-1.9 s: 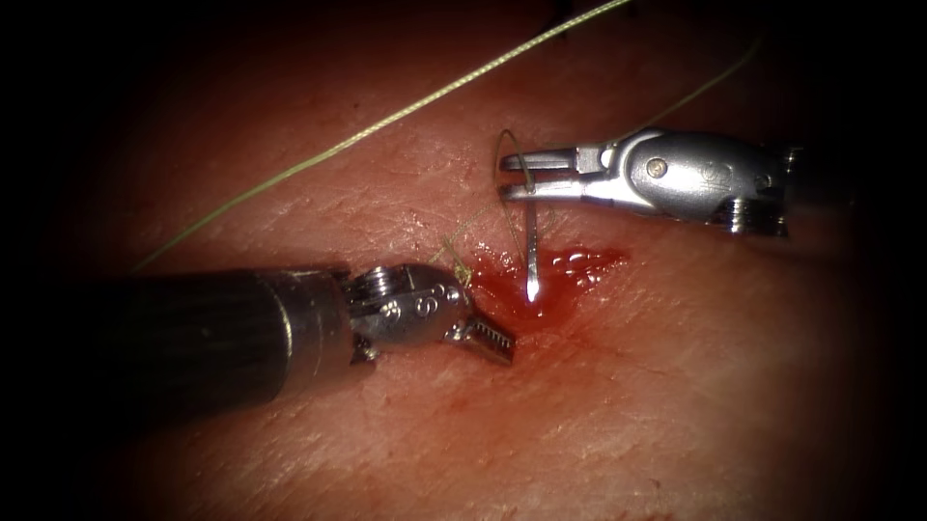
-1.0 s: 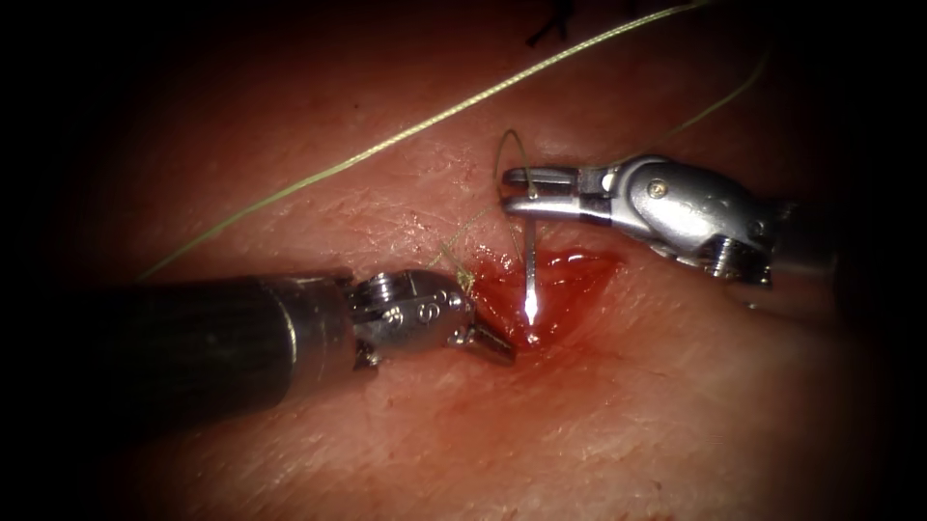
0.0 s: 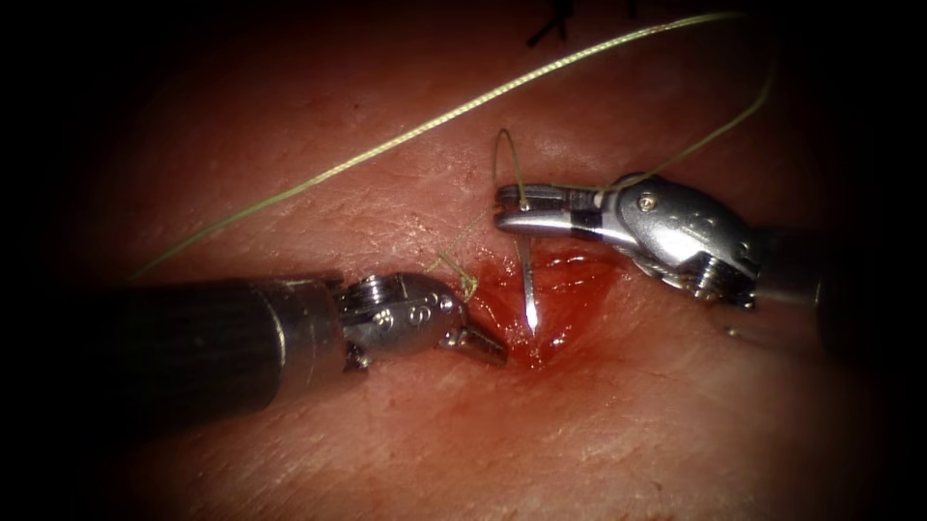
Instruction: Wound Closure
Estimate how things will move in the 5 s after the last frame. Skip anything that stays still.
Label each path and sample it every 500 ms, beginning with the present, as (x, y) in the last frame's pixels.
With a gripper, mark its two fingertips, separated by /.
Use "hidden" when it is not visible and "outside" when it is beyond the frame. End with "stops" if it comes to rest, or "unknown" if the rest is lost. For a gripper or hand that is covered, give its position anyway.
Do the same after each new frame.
curved metal suture needle: (527, 272) (528, 269) (531, 259) (535, 255) (535, 255) (537, 260) (537, 271) (536, 281) (537, 263) stops
light green suture thread: (477, 109) (487, 126) (499, 154) (483, 210) (411, 376) (429, 358) (462, 339) (495, 321) (488, 324) (391, 318) (391, 316)
left gripper: (508, 350)/(504, 365) (505, 344)/(501, 357) (508, 336)/(503, 350) (511, 333)/(507, 347) (510, 333)/(505, 348) (508, 333)/(504, 347) (509, 324)/(505, 340) (510, 316)/(507, 333) (516, 334)/(511, 350) (529, 285)/(527, 340) (563, 279)/(568, 339)
right gripper: (497, 195)/(495, 221) (498, 196)/(495, 219) (501, 189)/(498, 210) (504, 189)/(501, 208) (506, 198)/(502, 215) (509, 204)/(505, 222) (506, 216)/(504, 240) (503, 228)/(503, 258) (527, 208)/(529, 247) (591, 214)/(598, 255) (616, 232)/(624, 272)

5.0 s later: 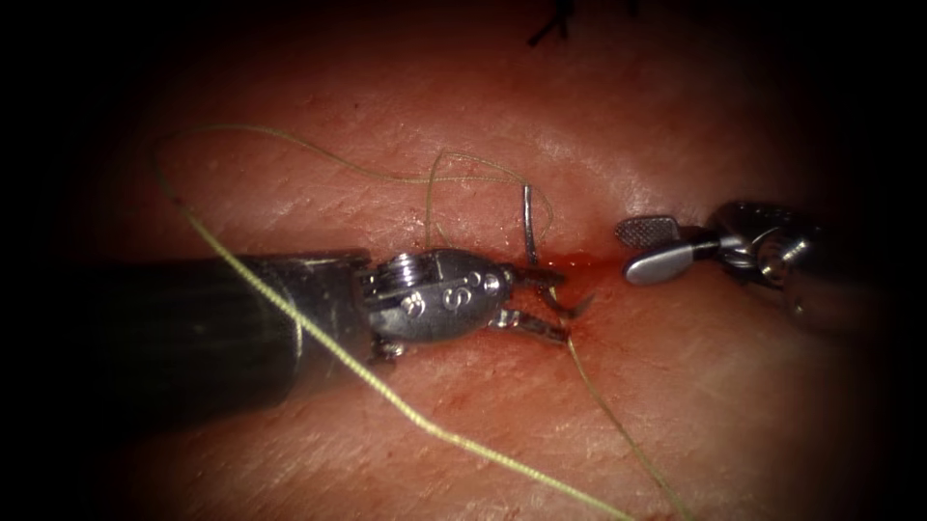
curved metal suture needle: (540, 266) (547, 290) (555, 280) (565, 219) (574, 171) hidden hidden (363, 262) (325, 236) (288, 211) (196, 138)
light green suture thread: (391, 316) (389, 316) (426, 296) (519, 246) (571, 219) (486, 264) (519, 240) (535, 231) (525, 245) (516, 259) (499, 259)
left gripper: (563, 279)/(568, 339) (578, 307)/(582, 345) (594, 300)/(599, 327) (611, 239)/(618, 271) (604, 158)/(609, 193) (506, 62)/(504, 88) (451, 214)/(452, 248) (403, 295)/(406, 334) (364, 268)/(367, 307) (325, 242)/(328, 280) (223, 165)/(227, 203)
right gripper: (616, 232)/(624, 272) (621, 233)/(629, 276) (623, 236)/(630, 280) (619, 238)/(625, 286) (614, 243)/(618, 298) (599, 253)/(593, 320) (557, 239)/(540, 297) (544, 250)/(521, 310) (576, 300)/(551, 375) (608, 349)/(581, 440) (622, 348)/(594, 444)

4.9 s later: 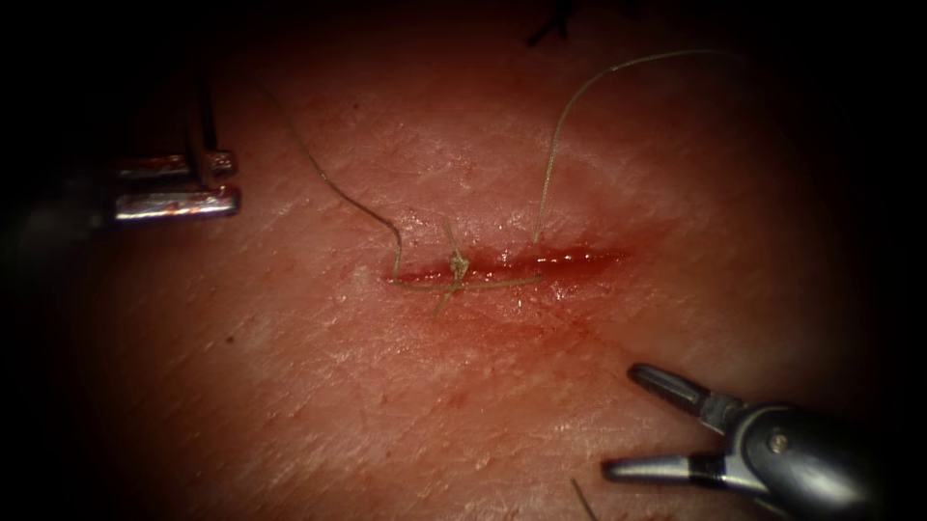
curved metal suture needle: (206, 133) (159, 156) (183, 177) (233, 218) (283, 259) (198, 233) (139, 204) (161, 215) (213, 238) (266, 258) (255, 260)
light green suture thread: (500, 260) (495, 253) (542, 188) (524, 254) (507, 321) (469, 334) (451, 326) (450, 314) (452, 318) (455, 333) (453, 332)
left gripper: (233, 162)/(237, 200) (183, 175)/(187, 214) (211, 203)/(217, 240) (264, 251)/(270, 289) (317, 300)/(322, 338) (225, 265)/(229, 303) (163, 231)/(167, 269) (187, 245)/(192, 283) (241, 271)/(247, 309) (298, 296)/(305, 334) (287, 299)/(293, 336)
right gripper: (630, 370)/(604, 469) (588, 259)/(555, 344) (507, 262)/(503, 278) (565, 358)/(553, 379) (624, 455)/(603, 480) (648, 432)/(621, 503) (593, 303)/(566, 395) (539, 267)/(527, 309) (570, 345)/(567, 358) (622, 433)/(618, 448) (603, 450)/(598, 465)

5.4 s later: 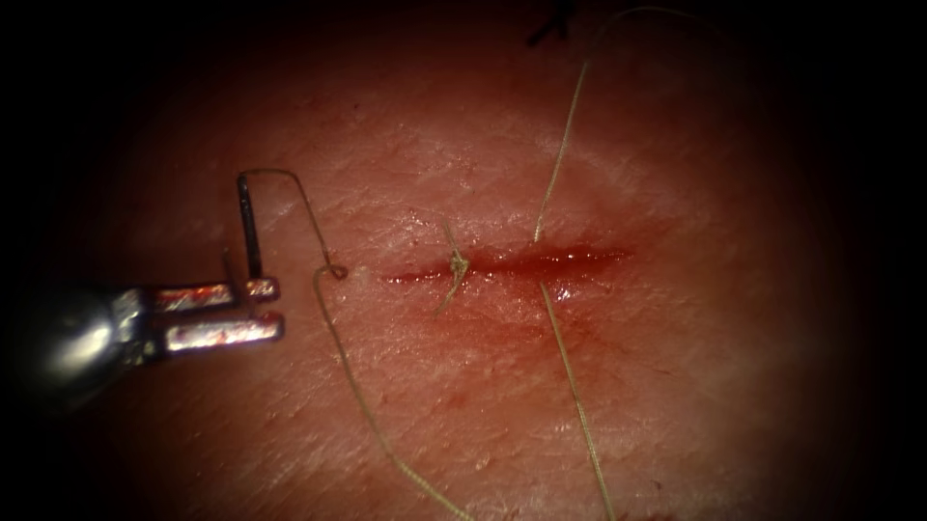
curved metal suture needle: (245, 252) hidden hidden hidden hidden hidden (211, 246) (214, 246) (217, 246) (189, 238) (145, 226)
light green suture thread: (471, 318) (467, 314) (463, 311) (463, 311) (463, 312) (458, 313) (453, 315) (441, 316) (428, 316) (456, 298) (494, 302)
left gripper: (278, 289)/(282, 327) outside outside (89, 214)/(93, 247) (120, 227)/(124, 262) (174, 250)/(179, 285) (228, 272)/(234, 308) (240, 276)/(246, 312) (242, 276)/(248, 312) (213, 267)/(217, 301) (142, 239)/(146, 272)
right gripper: outside outside (721, 441)/(696, 491) (610, 270)/(586, 359) (542, 249)/(522, 327) (553, 328)/(540, 378) (563, 407)/(557, 430) outside outside outside (807, 447)/(782, 519)

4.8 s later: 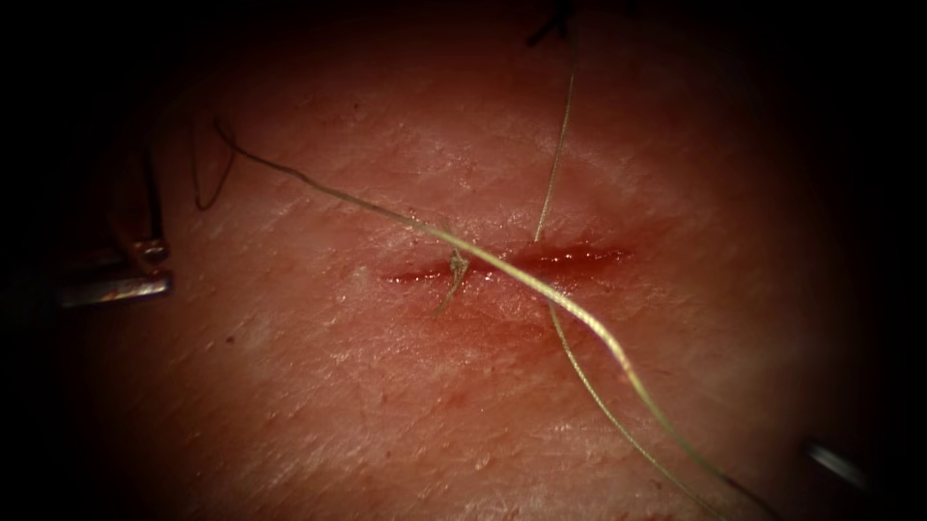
curved metal suture needle: (145, 226) hidden hidden (162, 233) (173, 240) (175, 250) (181, 253) (181, 256) (185, 263) (200, 275) (207, 282)
light green suture thread: (510, 272) (471, 347) (455, 339) (442, 332) (449, 317) (471, 273) (435, 321) (416, 342) (401, 340) (382, 333) (380, 333)
left gripper: (167, 252)/(169, 285) (106, 220)/(110, 253) (145, 238)/(150, 272) (180, 255)/(185, 289) (191, 265)/(197, 299) (193, 274)/(199, 309) (201, 278)/(207, 310) (201, 282)/(207, 315) (205, 291)/(211, 324) (223, 304)/(229, 336) (233, 310)/(238, 342)
right gripper: (807, 447)/(782, 519) outside outside (585, 234)/(559, 318) (531, 253)/(509, 325) (523, 297)/(518, 314) (557, 350)/(554, 367) (560, 357)/(555, 381) (610, 317)/(596, 371) (656, 225)/(632, 305) (554, 164)/(538, 206)

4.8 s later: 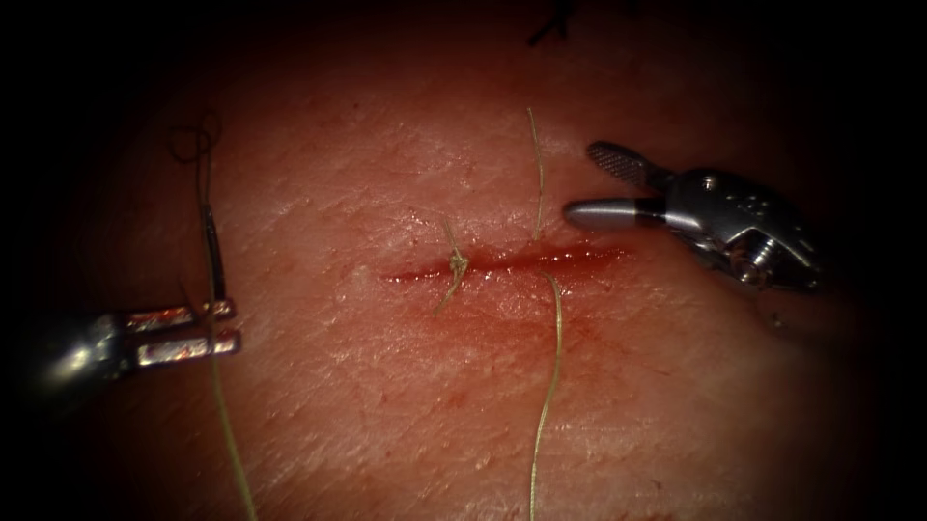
curved metal suture needle: (207, 282) (206, 282) (206, 282) (187, 287) (124, 305) hidden hidden hidden hidden hidden hidden
light green suture thread: (380, 333) (380, 333) (381, 324) (398, 316) (498, 295) (536, 285) stops
left gripper: (233, 310)/(239, 342) (232, 311)/(237, 343) (232, 311)/(237, 343) (210, 317)/(216, 350) (158, 297)/(165, 368) outside outside (358, 282)/(359, 386) (494, 367)/(499, 473) (551, 387)/(530, 508) (568, 386)/(521, 504)
right gripper: (588, 149)/(563, 213) (503, 187)/(500, 195) (517, 142)/(514, 151) (520, 109)/(517, 117) (534, 87)/(517, 128) (550, 95)/(528, 151) (557, 114)/(538, 175) (574, 128)/(556, 190) (651, 129)/(631, 201) (663, 149)/(645, 222) (656, 168)/(639, 241)

